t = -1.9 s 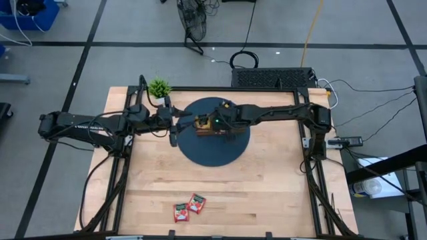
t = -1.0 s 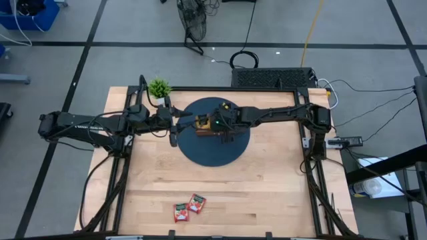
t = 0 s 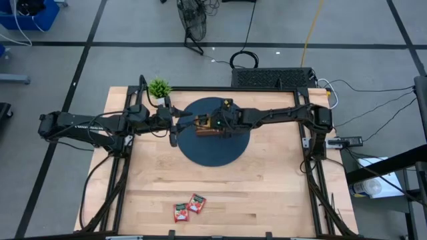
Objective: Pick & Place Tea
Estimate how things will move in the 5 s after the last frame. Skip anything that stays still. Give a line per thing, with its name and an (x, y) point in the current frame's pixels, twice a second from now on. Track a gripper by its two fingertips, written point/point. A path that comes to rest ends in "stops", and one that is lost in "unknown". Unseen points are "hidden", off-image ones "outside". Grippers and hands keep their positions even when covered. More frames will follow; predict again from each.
red tea packet: (196, 203) (196, 203) (196, 203) (197, 199) (198, 195) (199, 190) (201, 189) (203, 188) (203, 185) (204, 182) (210, 180)
robot's right gripper: (218, 120)/(218, 113) (213, 155)/(211, 147) (212, 197)/(207, 190) (203, 212)/(198, 206) (199, 204)/(198, 202) (203, 197)/(203, 197) (206, 206)/(206, 205) (198, 197)/(197, 185) (203, 197)/(202, 187) (204, 191)/(204, 188) (213, 185)/(213, 185)

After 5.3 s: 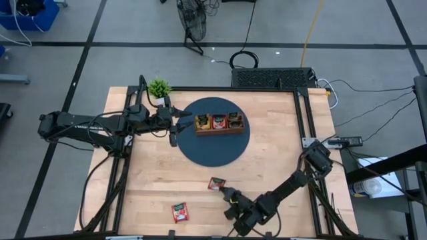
red tea packet: (217, 184) (215, 172) (219, 155) (224, 138) (224, 132) (222, 135) (222, 137) (223, 137) (224, 137) (225, 137) (220, 127)
robot's left gripper: (194, 113)/(195, 121) (194, 112)/(195, 120) (194, 111)/(196, 119) (212, 122)/(214, 128) (218, 127)/(220, 131) (218, 124)/(220, 128) (219, 127)/(220, 132) (219, 127)/(221, 131) (227, 128)/(229, 132) (228, 132)/(228, 133) (226, 124)/(226, 124)
robot's right gripper: (219, 187)/(219, 187) (218, 175)/(218, 175) (224, 148)/(224, 148) (229, 136)/(229, 136) (226, 136)/(226, 136) (225, 139)/(225, 139) (225, 140)/(225, 140) (224, 140)/(224, 140) (226, 139)/(226, 139) (226, 140)/(226, 140) (228, 147)/(228, 147)

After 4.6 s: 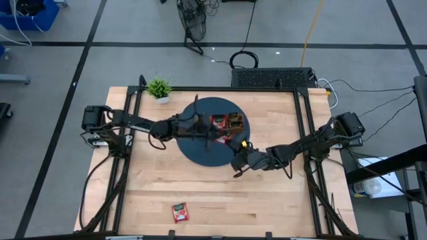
red tea packet: (224, 137) (219, 124) stops
robot's left gripper: (227, 132)/(228, 132) (223, 122)/(223, 122) (222, 125)/(222, 125) (222, 126)/(222, 126) (222, 127)/(222, 127) (221, 123)/(222, 126) (217, 120)/(217, 124) (205, 114)/(205, 118) stops
robot's right gripper: (225, 141)/(225, 141) (228, 148)/(228, 148) (228, 131)/(229, 130) (222, 130)/(222, 123) (221, 126)/(222, 123) (222, 121)/(222, 121) (223, 122)/(223, 122) (222, 121)/(222, 121) (220, 119)/(220, 119) (221, 124)/(221, 124) (219, 126)/(219, 126)

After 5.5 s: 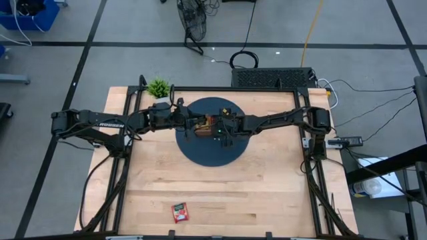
red tea packet: (180, 213) (180, 213) (180, 213) (180, 213) (180, 213) (180, 213) (181, 212) (181, 208) (184, 192) (211, 156) (216, 142)
robot's left gripper: (204, 116)/(205, 119) (204, 116)/(205, 119) (200, 127)/(200, 130) (192, 169)/(192, 173) (194, 224)/(193, 228) (180, 219)/(181, 223) (178, 217)/(179, 220) (179, 215)/(180, 218) (181, 197)/(182, 197) (205, 159)/(205, 160) (211, 138)/(210, 138)
robot's right gripper: (218, 126)/(218, 126) (218, 122)/(218, 117) (215, 130)/(215, 124) (225, 151)/(225, 145) (232, 169)/(232, 162) (235, 173)/(235, 166) (235, 173)/(235, 166) (235, 173)/(235, 166) (235, 172)/(234, 165) (228, 155)/(228, 149) (227, 147)/(226, 141)

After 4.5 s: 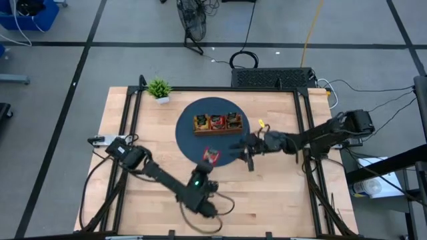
red tea packet: (211, 156) (216, 142) (221, 142) (223, 145) (221, 137) (219, 129) (218, 125) stops
robot's left gripper: (205, 159)/(205, 160) (211, 138)/(210, 138) (217, 146)/(217, 146) (219, 147)/(219, 147) (221, 151)/(220, 153) (217, 165)/(217, 169) (206, 156)/(206, 160) stops
robot's right gripper: (228, 155)/(228, 149) (227, 147)/(226, 141) (228, 144)/(227, 139) (228, 144)/(227, 140) (228, 141)/(228, 141) (219, 123)/(219, 123) (219, 114)/(219, 114) (216, 116)/(216, 116) (219, 119)/(219, 119) (219, 116)/(219, 116) (220, 118)/(220, 113)

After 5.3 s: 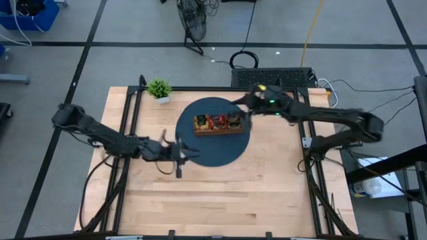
robot's left gripper: (202, 152)/(203, 156) (171, 133)/(172, 137) (167, 134)/(168, 137) stops
robot's right gripper: (227, 111)/(228, 104) (264, 123)/(265, 115) (266, 133)/(267, 126) stops

